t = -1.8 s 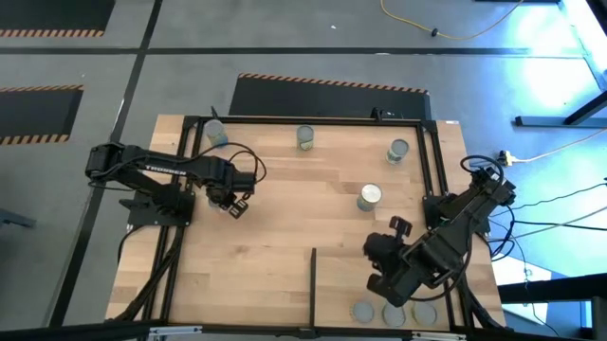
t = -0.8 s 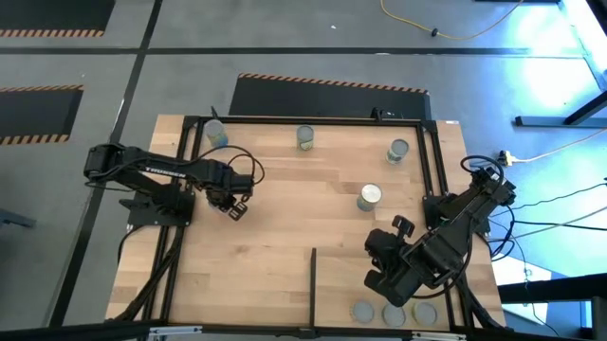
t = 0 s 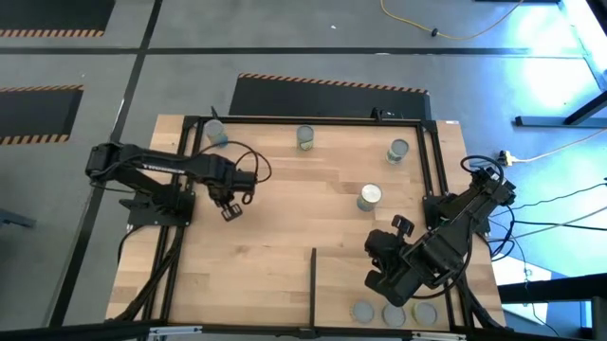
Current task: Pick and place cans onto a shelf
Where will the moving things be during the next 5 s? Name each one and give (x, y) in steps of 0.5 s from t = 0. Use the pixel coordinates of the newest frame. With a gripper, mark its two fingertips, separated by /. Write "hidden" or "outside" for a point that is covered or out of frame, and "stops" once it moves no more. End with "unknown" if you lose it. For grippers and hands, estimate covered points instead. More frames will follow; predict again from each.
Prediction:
pink and white can: hidden (249, 175) (288, 204) (313, 222) (319, 221) (325, 221) (329, 212) (333, 202) (338, 199) stops
robot's left gripper: (223, 200)/(223, 200) (247, 179)/(247, 179) (291, 188)/(291, 188) (312, 234)/(312, 234) (313, 237)/(313, 237) (319, 216)/(319, 216) (327, 214)/(327, 214) (328, 197)/(328, 197) (329, 201)/(329, 201) stops
robot's right gripper: (370, 253)/(373, 247) (373, 245)/(376, 239) (376, 235)/(379, 229) (377, 224)/(380, 218) (372, 229)/(374, 222) (366, 222)/(369, 216) (363, 221)/(365, 214) (358, 201)/(361, 195) (351, 193)/(354, 187) (343, 194)/(346, 189) (341, 194)/(344, 188)

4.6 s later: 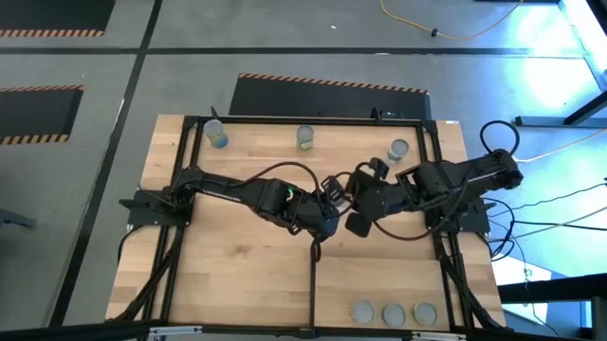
pink and white can: (340, 199) (340, 200) (340, 202) (340, 204) (340, 204) (340, 204) (346, 214) (353, 225) (356, 243) (341, 284) (328, 305)
robot's left gripper: (329, 202)/(329, 202) (329, 204)/(329, 204) (329, 199)/(329, 199) (333, 201)/(333, 201) (333, 200)/(333, 200) (335, 199)/(334, 200) (335, 190)/(333, 192) (321, 165)/(320, 167) (293, 158)/(293, 160) (270, 202)/(270, 203) (251, 215)/(251, 216)
robot's right gripper: (343, 198)/(345, 192) (341, 191)/(344, 186) (344, 190)/(347, 184) (345, 191)/(347, 187) (347, 187)/(347, 186) (347, 188)/(347, 188) (349, 188)/(349, 188) (350, 196)/(350, 196) (359, 234)/(359, 234) (341, 272)/(341, 272) (329, 296)/(329, 296)

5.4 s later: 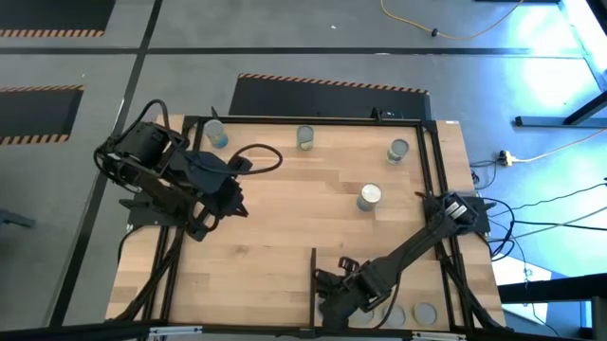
robot's left gripper: (247, 215)/(247, 216) (247, 215)/(247, 216) (248, 214)/(247, 215) (248, 213)/(248, 213) (257, 186)/(256, 187) (260, 140)/(260, 140) (242, 112)/(242, 112) (219, 123)/(219, 124) (216, 125)/(217, 126) (217, 126)/(220, 127) (221, 130)/(224, 131)
robot's right gripper: (331, 298)/(331, 298) (331, 299)/(331, 298) (331, 300)/(332, 297) (326, 295)/(327, 291) (334, 236)/(336, 233) (341, 167)/(344, 163) (383, 118)/(386, 115) (390, 113)/(393, 110) stops

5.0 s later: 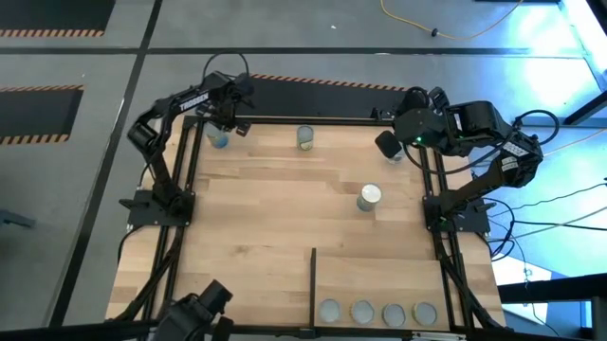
blue label can: (216, 134) (214, 133) (214, 132) (212, 131) (221, 121) (265, 114) (300, 159) (331, 210) (346, 232) (332, 235) (329, 243)
robot's left gripper: (221, 130)/(224, 131) (219, 127)/(221, 128) (216, 127)/(219, 128) (217, 128)/(218, 128) (221, 120)/(221, 120) (258, 107)/(258, 107) (285, 159)/(285, 159) (317, 208)/(317, 208) (331, 230)/(331, 230) (319, 232)/(319, 232) (316, 238)/(316, 238)
robot's right gripper: (390, 113)/(393, 111) (390, 113)/(393, 110) (390, 113)/(393, 110) (390, 113)/(393, 111) (389, 114)/(393, 111) (390, 114)/(393, 111) (402, 107)/(406, 104) (402, 109)/(405, 106) (400, 113)/(403, 110) (388, 148)/(389, 144) (388, 177)/(387, 173)

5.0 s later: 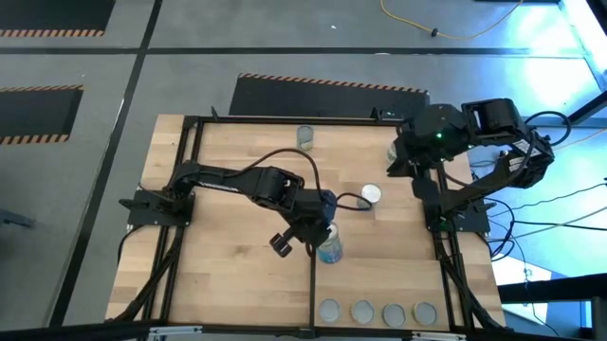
blue label can: (329, 243) (331, 260) (334, 259) (337, 254) (335, 258) (332, 263) (329, 264) (331, 264) (333, 261) stops
robot's left gripper: (316, 238)/(316, 238) (319, 254)/(319, 254) (324, 254)/(324, 254) (325, 248)/(325, 248) (322, 246)/(322, 246) (320, 259)/(320, 259) (319, 262)/(319, 262) (320, 262)/(320, 262) (324, 263)/(322, 264) (338, 245)/(336, 246) (317, 224)/(317, 225)
robot's right gripper: (388, 177)/(387, 173) (381, 180)/(380, 177) (383, 189)/(382, 185) (383, 189)/(382, 185) (382, 185)/(381, 181) (382, 185)/(381, 181) (382, 185)/(381, 181) (382, 185)/(381, 181) (382, 185)/(381, 181) (382, 185)/(381, 181) (383, 190)/(383, 189)

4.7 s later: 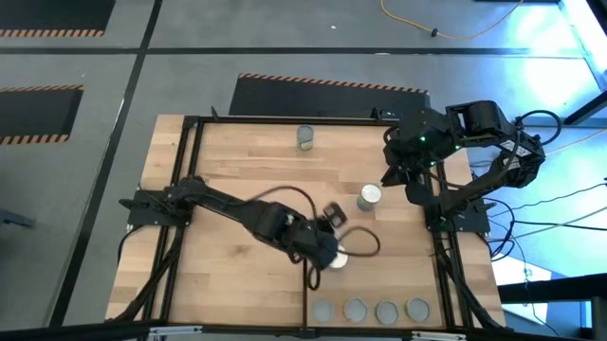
robot's left gripper: (334, 232)/(332, 233) (290, 221)/(290, 221) (269, 263)/(269, 263) (272, 263)/(272, 263) (270, 261)/(270, 261) (268, 261)/(268, 261) (267, 260)/(267, 260) (262, 256)/(262, 256) (264, 225)/(264, 225) (256, 208)/(256, 208) (258, 194)/(258, 194)
robot's right gripper: (383, 187)/(382, 184) (385, 201)/(385, 201) (374, 243)/(374, 243) (365, 255)/(365, 255) (355, 252)/(355, 252) (343, 258)/(343, 258) (340, 264)/(340, 264) (349, 255)/(349, 255) (363, 233)/(363, 230) (365, 206)/(367, 200) (372, 204)/(375, 199)

